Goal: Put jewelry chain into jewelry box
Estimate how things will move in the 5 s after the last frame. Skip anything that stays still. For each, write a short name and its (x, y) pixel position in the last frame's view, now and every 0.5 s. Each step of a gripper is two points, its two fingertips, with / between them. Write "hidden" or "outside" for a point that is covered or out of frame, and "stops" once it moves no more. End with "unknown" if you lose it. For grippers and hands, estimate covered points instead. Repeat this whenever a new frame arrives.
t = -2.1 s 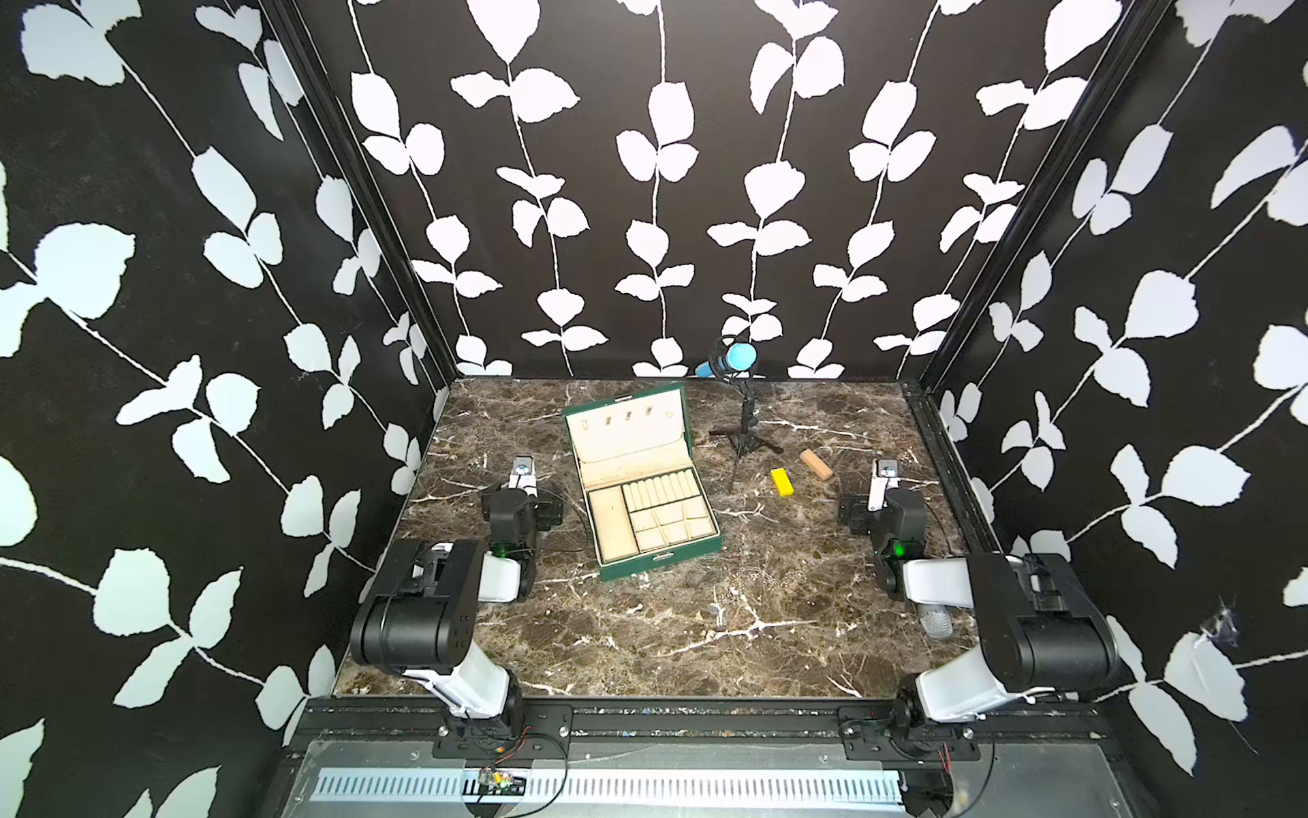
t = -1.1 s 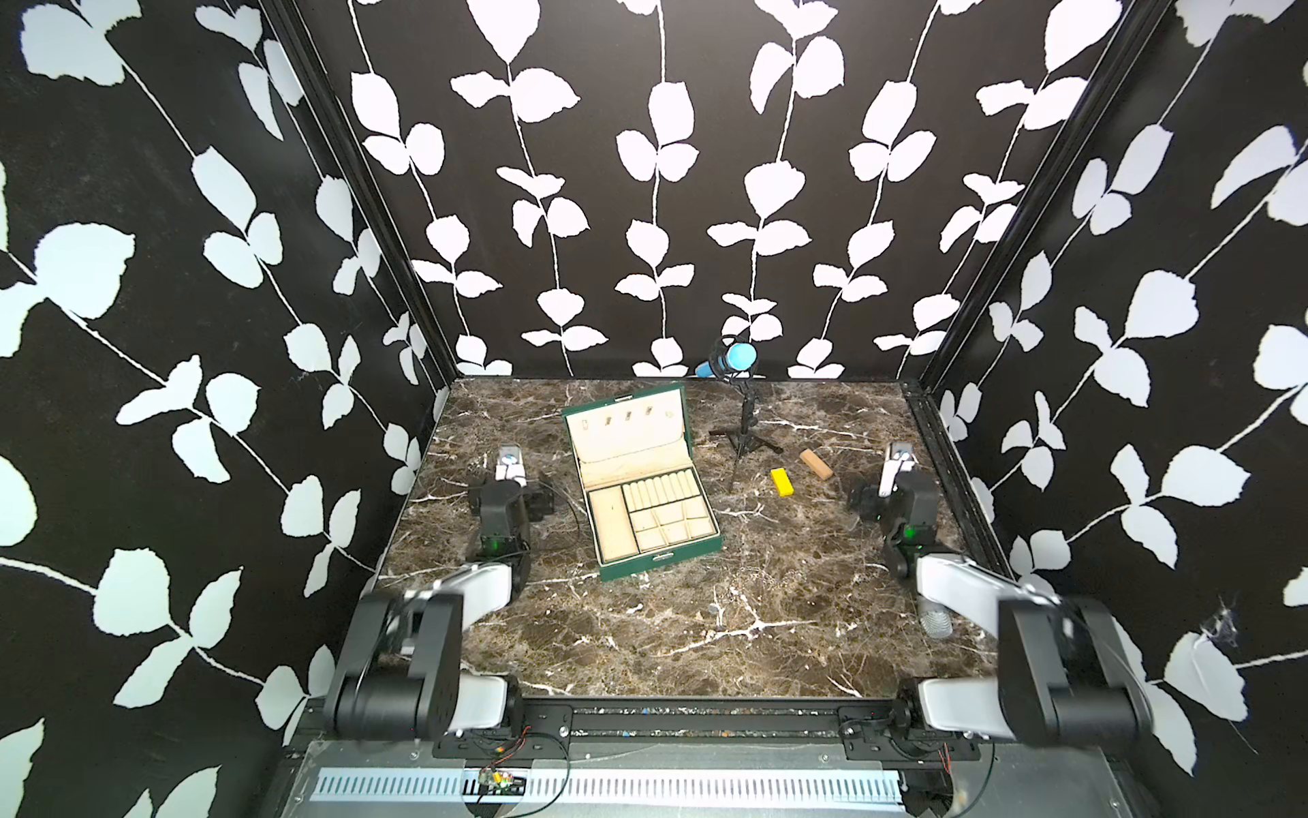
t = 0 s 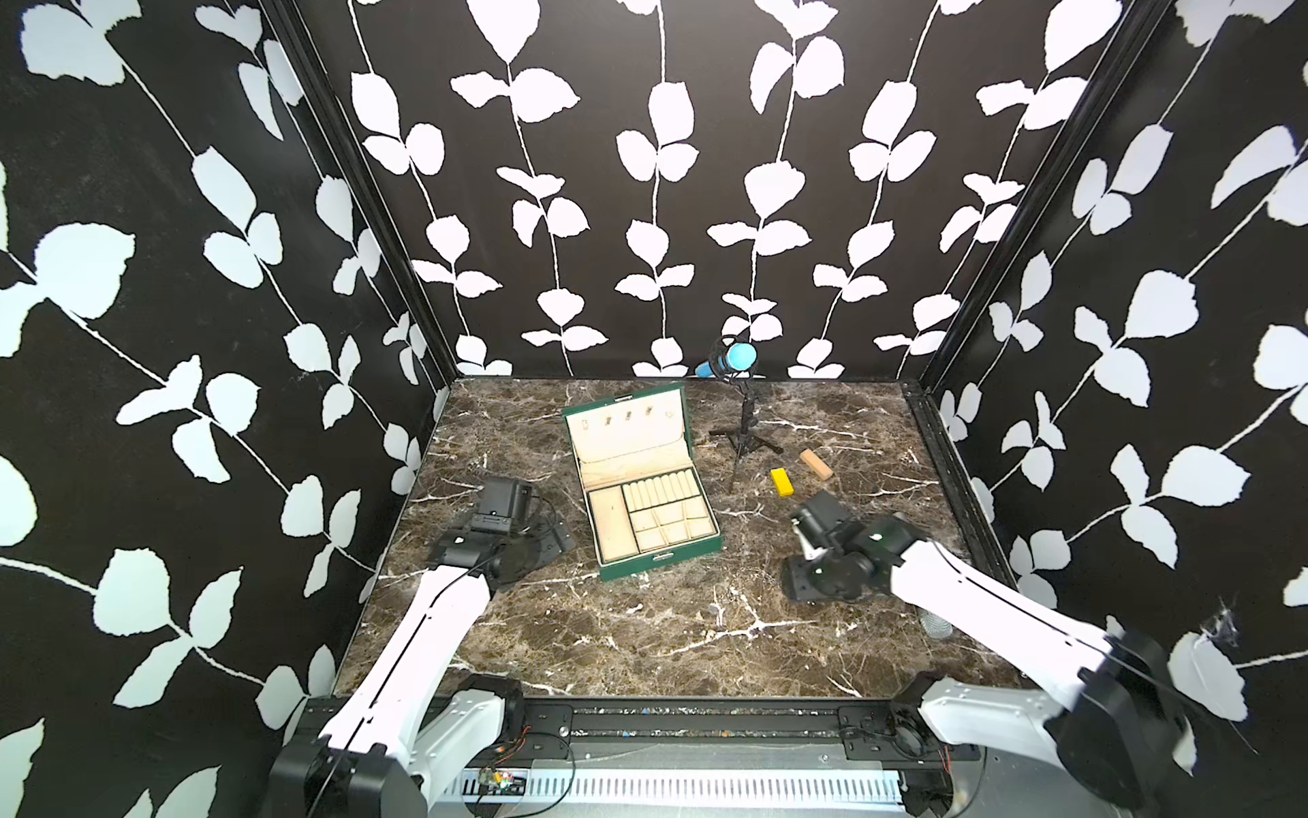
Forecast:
right gripper: (785, 589)/(791, 558) (727, 601)/(722, 569) (711, 601)/(707, 569) (707, 602)/(703, 571) (707, 603)/(703, 573) (720, 605)/(712, 576) (736, 609)/(717, 583) (744, 621)/(729, 605) (734, 617)/(725, 606) (722, 609)/(718, 602) (723, 604)/(719, 598)

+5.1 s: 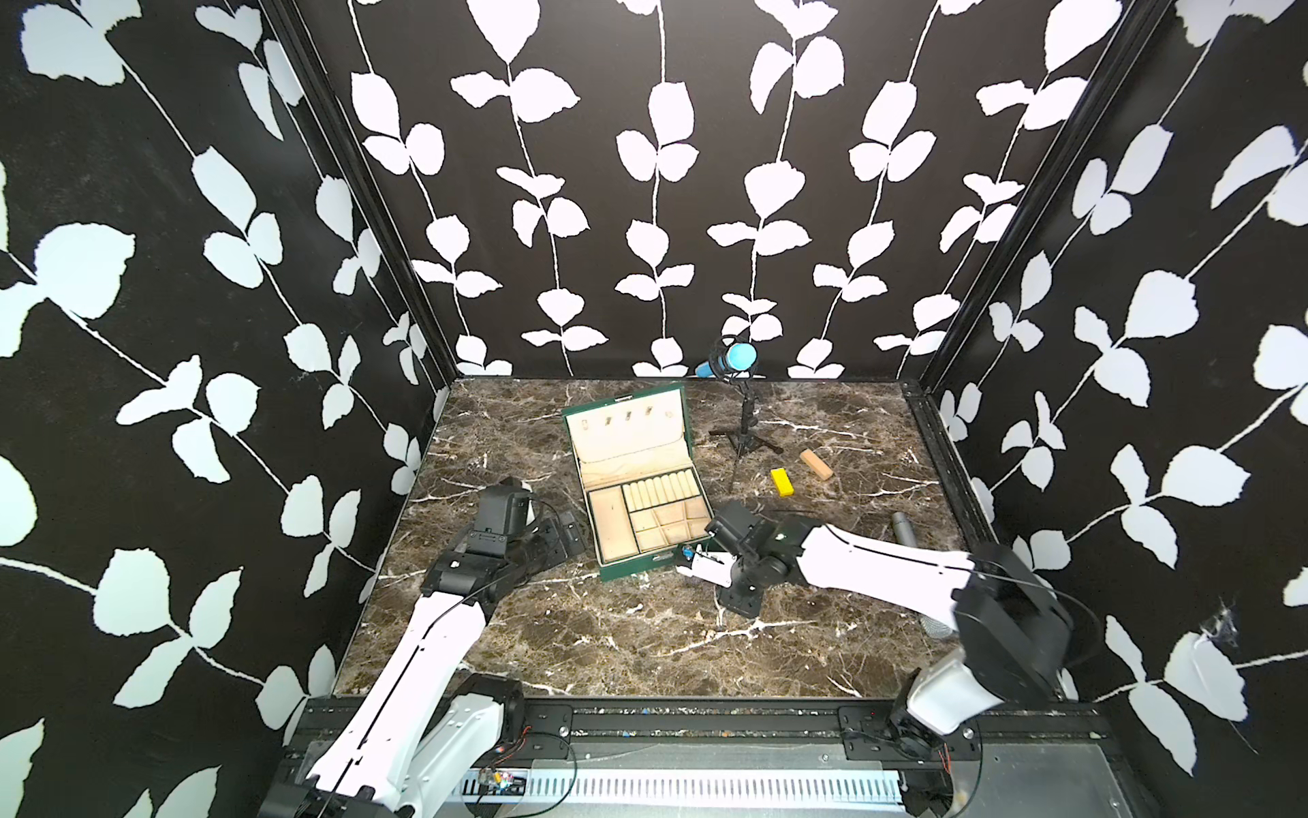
thin jewelry chain: (721, 609) (733, 598) (744, 587) (738, 571) stops
left gripper: (566, 511)/(585, 546) (633, 522)/(639, 549) (699, 534)/(693, 552) (728, 532)/(721, 546) (732, 535)/(727, 546) stops
right gripper: (723, 603)/(719, 597) (733, 582)/(731, 576) (742, 560)/(742, 554) (738, 548)/(738, 542) stops

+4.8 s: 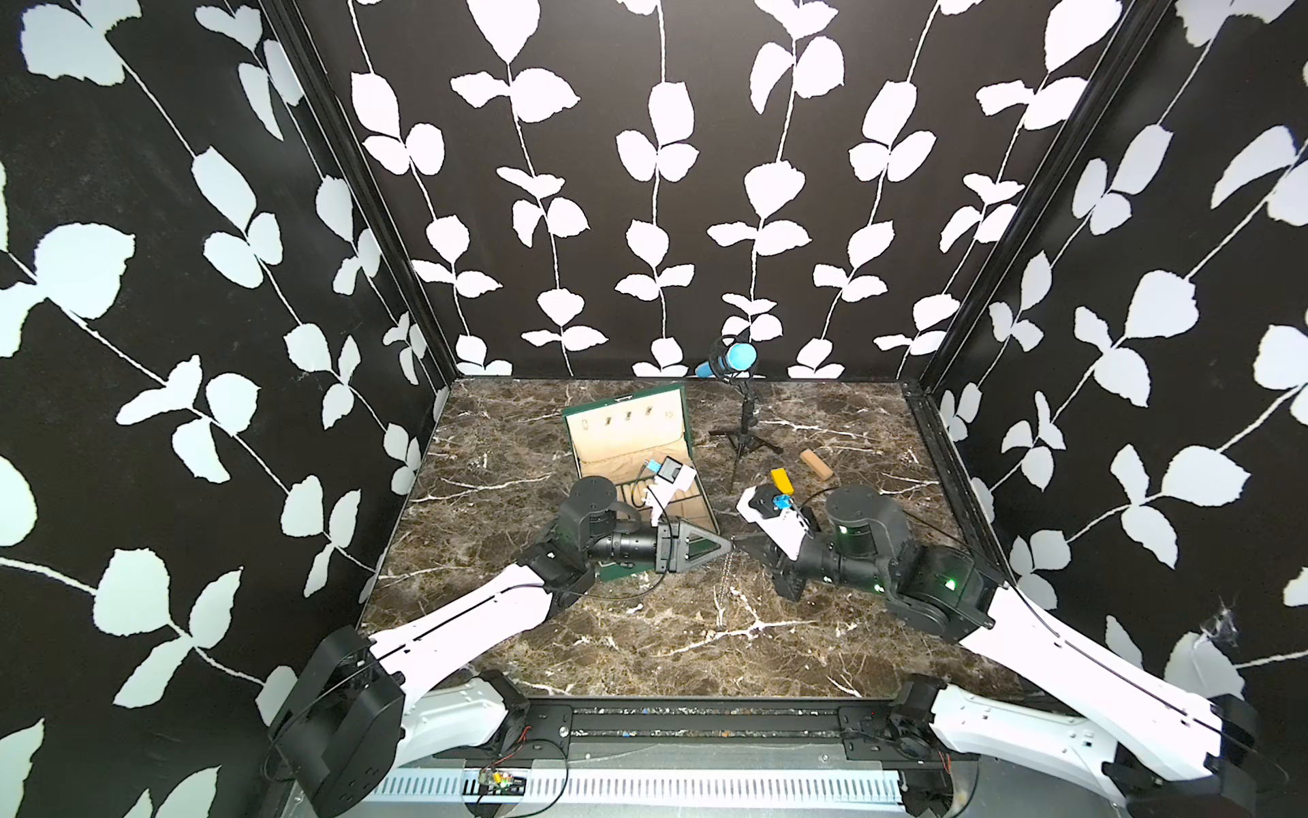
green jewelry box: (642, 485) (642, 485) (642, 485) (642, 485) (642, 485) (642, 485) (642, 485) (642, 485) (650, 490) (659, 495) (675, 506)
thin jewelry chain: (732, 564) (732, 564) (732, 566) (729, 569) (727, 571) (713, 569) (681, 558) (650, 548) (637, 541) (624, 534) (617, 530)
left gripper: (732, 544)/(732, 548) (730, 544)/(730, 548) (730, 544)/(730, 548) (728, 546)/(728, 550) (726, 549)/(726, 553) (713, 543)/(713, 547) (683, 526)/(683, 530) (652, 509)/(652, 513) (637, 504)/(637, 508) (623, 499)/(623, 503) (615, 495)/(615, 499)
right gripper: (734, 544)/(734, 538) (734, 544)/(734, 538) (734, 550)/(734, 536) (734, 552)/(734, 535) (734, 555)/(735, 534) (732, 550)/(733, 526) (728, 535)/(727, 508) (723, 519)/(722, 489) (723, 531)/(722, 496) (722, 543)/(723, 504) (734, 543)/(736, 503)

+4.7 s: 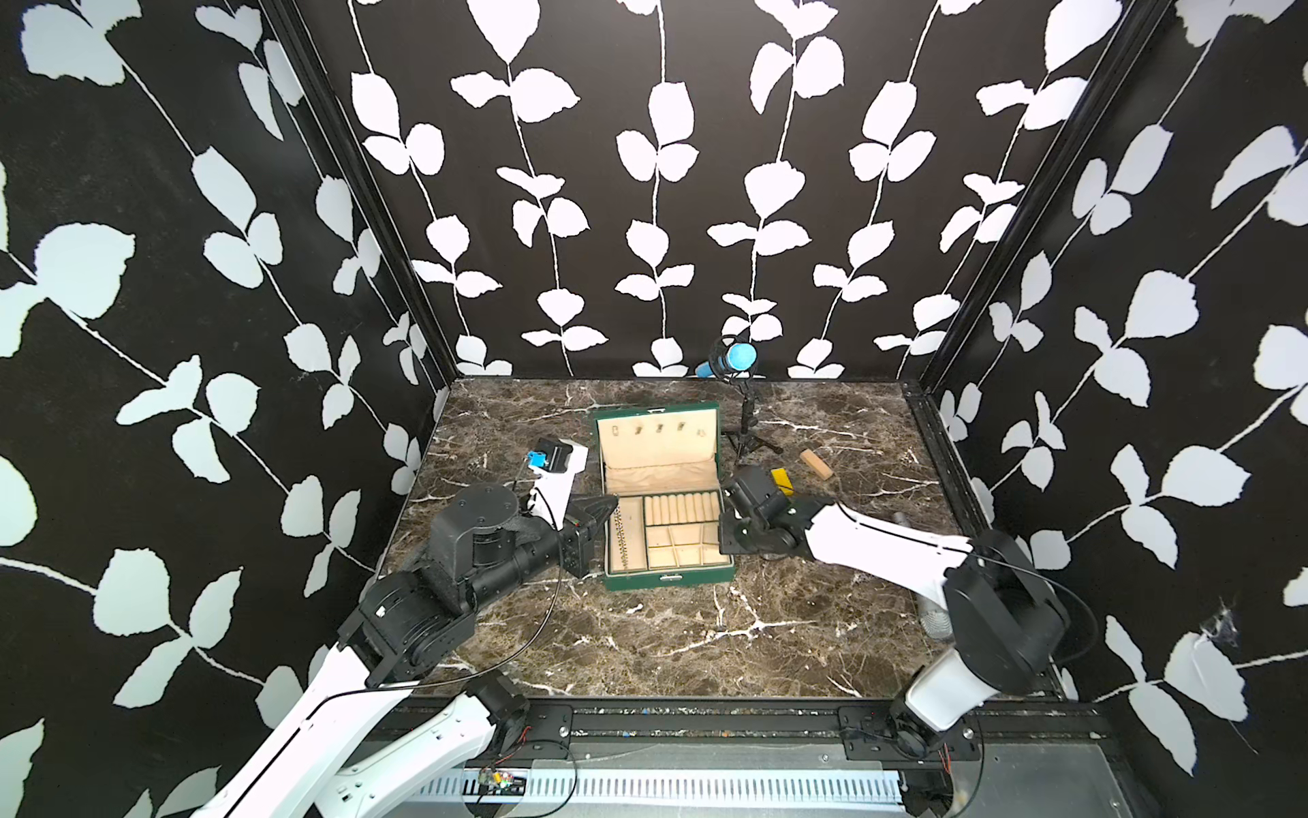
green jewelry box: (662, 497) (684, 513) (701, 526) stops
right gripper: (721, 548)/(723, 507) (742, 539)/(745, 500) (752, 523)/(753, 489) (709, 493)/(708, 469) (685, 475)/(686, 451) stops

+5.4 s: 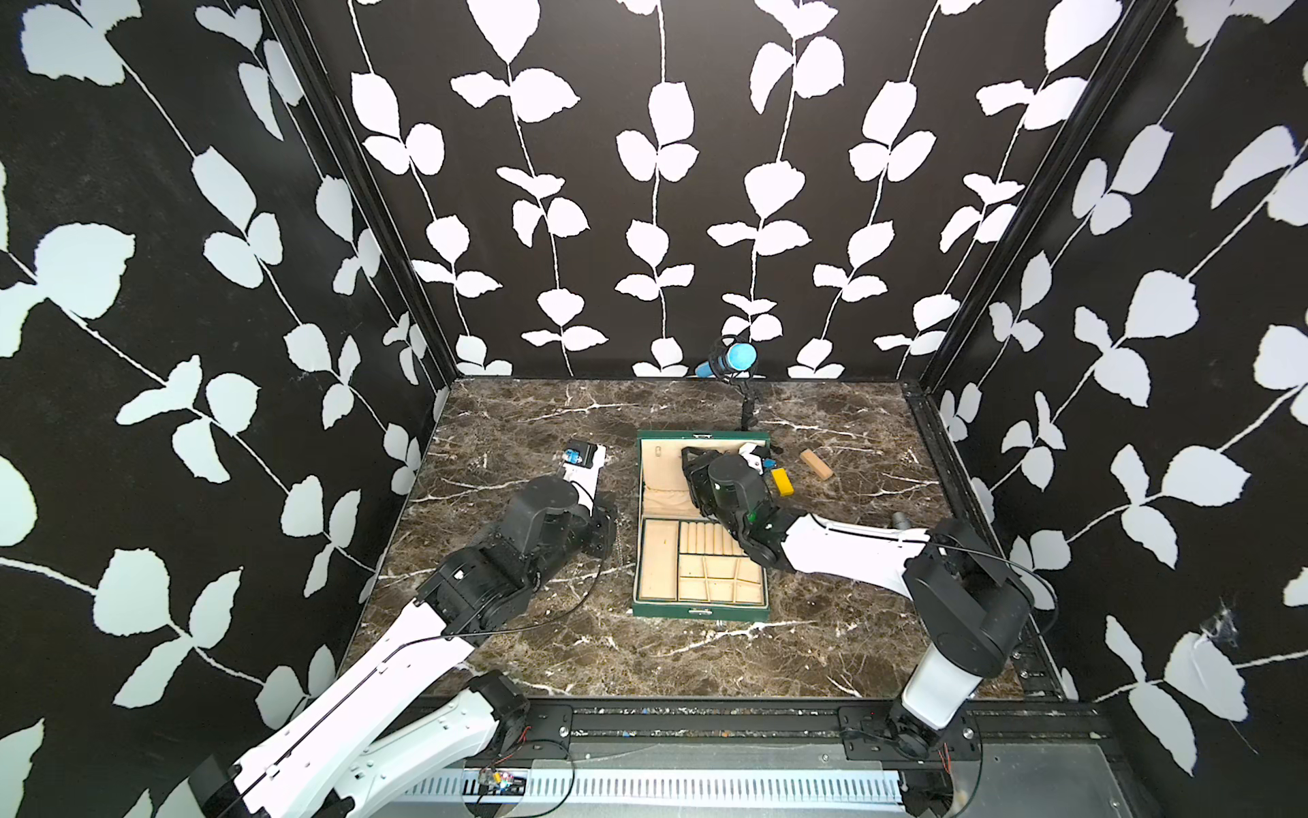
thin jewelry chain: (617, 534) (617, 534) (617, 534) (617, 534) (617, 530) (631, 503) (667, 478) (683, 473) stops
left gripper: (615, 509)/(617, 513) (615, 509)/(617, 513) (615, 509)/(617, 513) (615, 509)/(617, 513) (614, 501)/(616, 505) (628, 467)/(631, 471) (668, 443)/(669, 447) (685, 440)/(685, 444) stops
right gripper: (685, 470)/(687, 450) (683, 472)/(685, 452) (681, 474)/(681, 454) (679, 477)/(679, 457) (687, 480)/(683, 458) (717, 499)/(703, 467) (724, 529)/(700, 490) (710, 533)/(685, 494) (701, 525)/(680, 486) stops

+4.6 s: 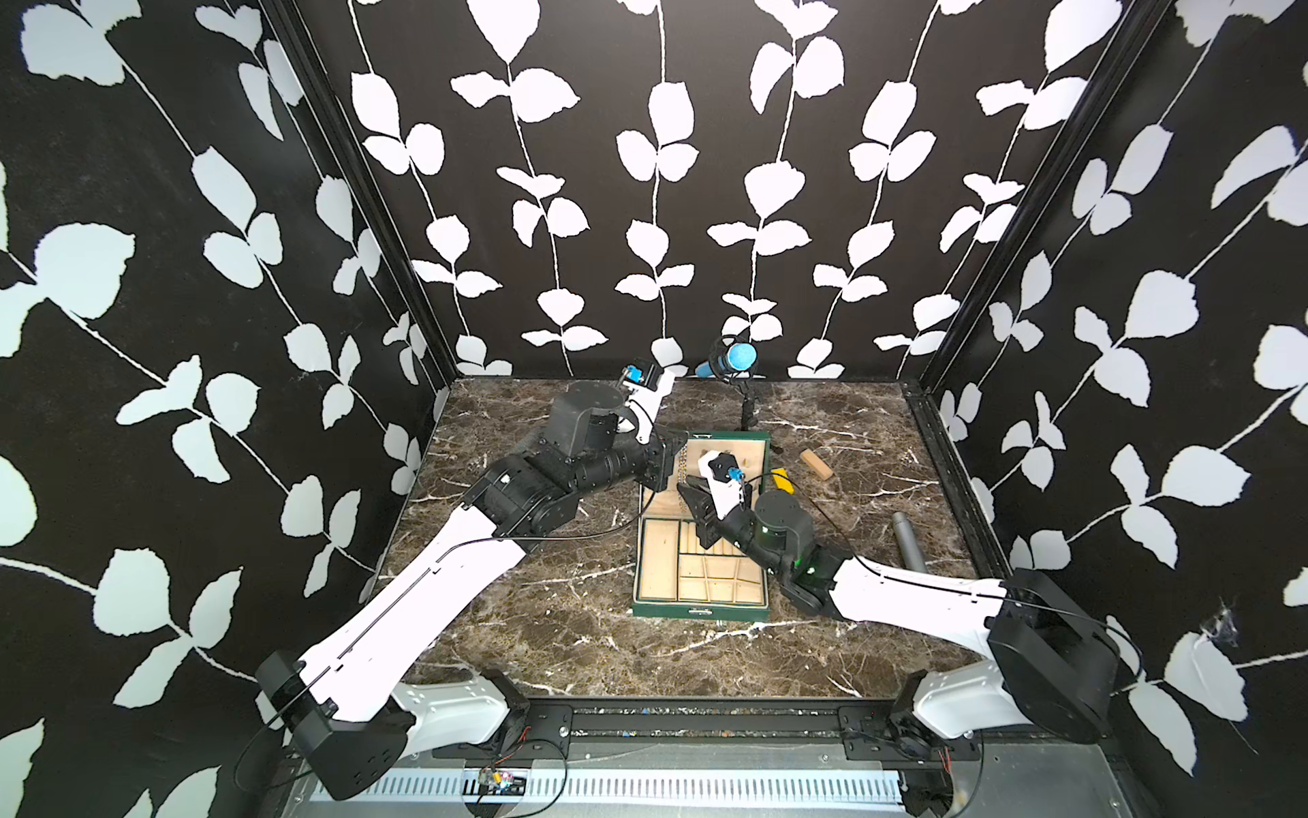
thin jewelry chain: (685, 470) (685, 469) (675, 467) hidden hidden hidden (673, 471) (676, 472) (680, 474) (681, 486) (681, 497)
left gripper: (687, 436)/(687, 440) (687, 434)/(687, 438) (673, 436)/(674, 440) (663, 438)/(665, 442) (660, 439)/(662, 443) (662, 446)/(664, 450) (667, 455)/(669, 459) (668, 462)/(670, 466) (670, 469)/(672, 473) (672, 486)/(674, 490) (675, 502)/(677, 506)
right gripper: (699, 524)/(679, 485) (700, 521)/(680, 483) (708, 516)/(693, 476) (707, 500)/(700, 460) (701, 493)/(696, 456) (699, 496)/(695, 459) (702, 498)/(697, 462) (718, 505)/(708, 469) (735, 512)/(719, 477) (746, 526)/(732, 490) (754, 538)/(742, 501)

